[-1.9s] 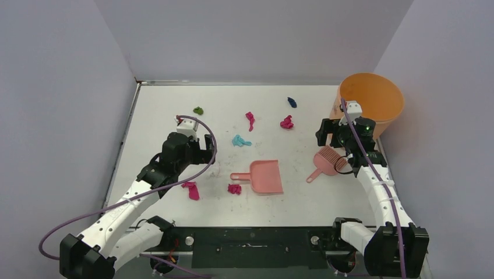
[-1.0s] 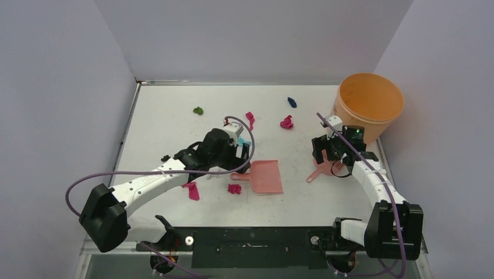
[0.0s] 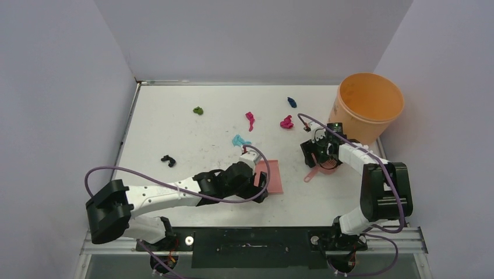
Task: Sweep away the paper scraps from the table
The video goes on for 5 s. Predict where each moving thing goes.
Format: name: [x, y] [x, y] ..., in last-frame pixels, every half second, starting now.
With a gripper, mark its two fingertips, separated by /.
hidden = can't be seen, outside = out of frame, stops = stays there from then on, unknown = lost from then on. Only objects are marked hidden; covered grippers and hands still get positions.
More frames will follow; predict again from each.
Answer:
pink hand brush: [323, 163] [315, 166] [313, 165] [313, 165] [313, 165] [312, 165] [313, 165] [306, 167] [298, 172] [296, 169] [295, 168]
robot's left gripper: [250, 187]/[268, 194] [240, 186]/[257, 190] [262, 184]/[279, 191] [300, 175]/[315, 184] [301, 181]/[311, 187] [302, 181]/[310, 186] [302, 183]/[306, 186] [293, 186]/[296, 189] [284, 181]/[287, 184] [279, 182]/[283, 184] [281, 179]/[285, 181]
robot's right gripper: [306, 162]/[319, 155] [291, 165]/[300, 158] [325, 151]/[336, 146] [325, 150]/[346, 144] [326, 149]/[347, 144] [328, 148]/[349, 144] [329, 148]/[350, 144] [327, 148]/[348, 144] [321, 162]/[337, 148] [322, 194]/[324, 170] [315, 188]/[315, 166]

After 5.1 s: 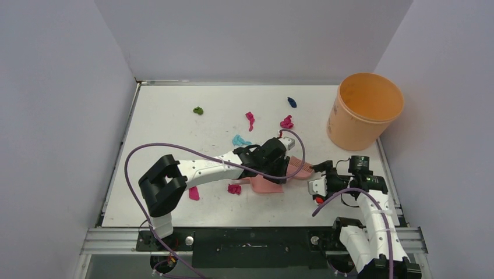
pink hand brush: [295, 167] [293, 168] [293, 167] [291, 165] [278, 190] [278, 194] stops
robot's left gripper: [281, 179]/[285, 181] [283, 179]/[287, 181] [282, 170]/[289, 173] [256, 156]/[269, 170] [264, 177]/[269, 186] [272, 178]/[274, 183] stops
robot's right gripper: [311, 188]/[310, 167] [305, 179]/[307, 164] [306, 174]/[307, 170] [300, 166]/[300, 162] [288, 188]/[287, 185] [286, 193]/[285, 190] stops

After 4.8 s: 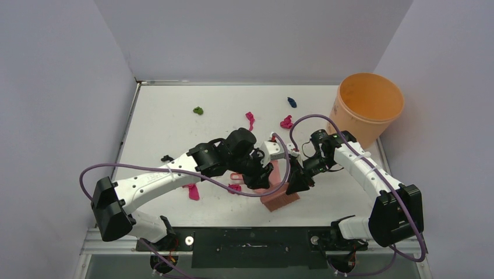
pink hand brush: [278, 195] [278, 195] [278, 195] [265, 190] [224, 170] [184, 152] [174, 150] stops
pink dustpan: [262, 177] [262, 177] [262, 177] [262, 177] [262, 177] [262, 177] [262, 177] [264, 176] [269, 168] [266, 167] [265, 168]
robot's left gripper: [268, 181]/[270, 186] [269, 179]/[270, 183] [269, 180]/[270, 184] [268, 184]/[268, 186] [212, 158]/[214, 159] [174, 158]/[176, 158] [170, 157]/[173, 157] stops
robot's right gripper: [286, 192]/[285, 189] [286, 192]/[285, 189] [286, 192]/[285, 189] [287, 193]/[283, 181] [269, 165]/[274, 152] [248, 163]/[257, 155] [247, 162]/[256, 158] [246, 168]/[253, 165] [252, 167]/[253, 166] [257, 175]/[257, 163] [259, 169]/[266, 151]

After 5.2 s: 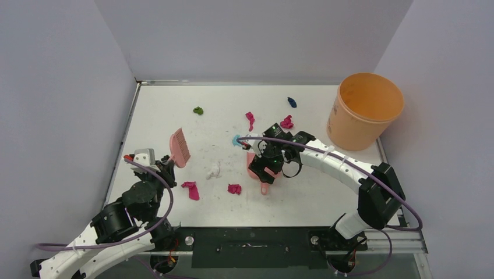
pink hand brush: [178, 150] [182, 152] [185, 153] [187, 153] [187, 153] [187, 153] [192, 154] [228, 164] [302, 179] [364, 190] [383, 208]
pink dustpan: [264, 168] [262, 171] [263, 170] [266, 167] [269, 164] [269, 164] [268, 159] [280, 126] [301, 82] [306, 72] [305, 77]
robot's left gripper: [170, 160]/[173, 159] [176, 160]/[178, 160] [178, 161]/[180, 161] [179, 161]/[182, 161] [180, 161]/[182, 161] [180, 161]/[182, 161] [180, 161]/[183, 161] [212, 163]/[214, 163] [297, 180]/[299, 181] [367, 183]/[369, 183] [371, 199]/[373, 198]
robot's right gripper: [261, 181]/[269, 163] [255, 192]/[261, 172] [271, 187]/[276, 166] [281, 183]/[288, 167] [291, 182]/[296, 172] [288, 179]/[293, 170] [290, 179]/[292, 174] [298, 150]/[302, 144] [318, 110]/[324, 105] [318, 107]/[325, 102] [317, 112]/[324, 108]

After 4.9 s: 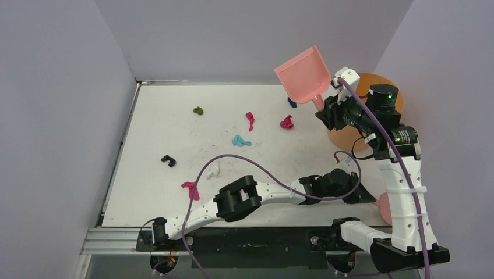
pink hand brush: [385, 207] [358, 207] [289, 194] [224, 183] [190, 178] [191, 163] [204, 158] [206, 159] [202, 158] [208, 161] [229, 170]
pink dustpan: [305, 77] [305, 79] [299, 97] [292, 124] [279, 179] [277, 196] [273, 192] [274, 190] [273, 187] [273, 184] [272, 188]
crumpled white paper scrap: [214, 170] [214, 170] hidden hidden [214, 170] [214, 170] [214, 170] [214, 170] [214, 170] [219, 172] [236, 177]
thin white paper scrap: [377, 210] [348, 210] hidden hidden [244, 186] [244, 186] [244, 186] [244, 186] [244, 186] [244, 186] [249, 186]
robot's left gripper: [373, 199]/[374, 198] [344, 197]/[345, 196] [276, 185]/[278, 184] [214, 175]/[216, 175] [184, 170]/[187, 170] [194, 151]/[196, 152] [205, 147]/[207, 148] [206, 149]/[208, 149] [201, 148]/[203, 149] [203, 150]/[205, 150] [226, 159]/[228, 159]
robot's right gripper: [317, 112]/[324, 107] [317, 114]/[324, 109] [314, 127]/[320, 122] [312, 147]/[316, 141] [307, 190]/[308, 183] [303, 196]/[303, 189] [299, 197]/[300, 187] [303, 199]/[304, 183] [302, 194]/[302, 187] stops

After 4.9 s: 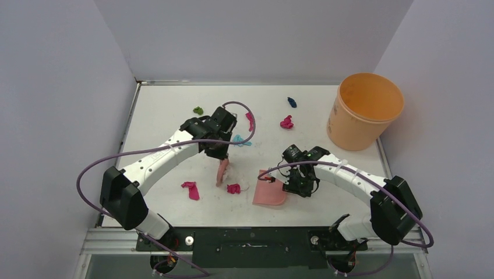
pink hand brush: [223, 169] [251, 176] [228, 163] [187, 183] [194, 191] [226, 185] [227, 178] [217, 174] [225, 176] stops
pink dustpan: [273, 189] [269, 186] [266, 187] [253, 196] [250, 197] [249, 190] [259, 185] [275, 187] [274, 190] [275, 189] [276, 184]
crumpled magenta paper scrap: [233, 189] [261, 194] [259, 193] [247, 204] [244, 206] [244, 200] [253, 194] [270, 196] [268, 199] [269, 199] [269, 194]
folded magenta paper scrap: [191, 190] [191, 190] [191, 190] [191, 190] [204, 190] hidden [241, 190] stops
crumpled white paper scrap: [229, 176] [261, 183] [258, 183] [245, 195] [243, 196] [242, 190] [252, 184] [268, 187] [267, 189] [268, 187] [269, 182]
thin white paper scrap: [244, 186] [272, 190] [271, 189] [258, 198] [256, 200] [255, 194] [265, 189] [281, 190] [279, 192] [280, 191] [281, 186]
robot's left gripper: [221, 158]/[223, 158] [246, 166]/[248, 166] [222, 154]/[224, 155] [186, 173]/[188, 173] [200, 179]/[202, 179] [227, 175]/[229, 175] [222, 169]/[225, 170] [213, 166]/[215, 166] [222, 166]/[224, 167] stops
robot's right gripper: [303, 195]/[303, 189] [299, 194]/[299, 187] [295, 194]/[296, 188] [283, 200]/[283, 193] [280, 201]/[280, 194] [280, 199]/[280, 193] [291, 192]/[291, 185] [308, 192]/[308, 185] [306, 196]/[306, 183] [306, 197]/[305, 183] [304, 188]/[304, 182]

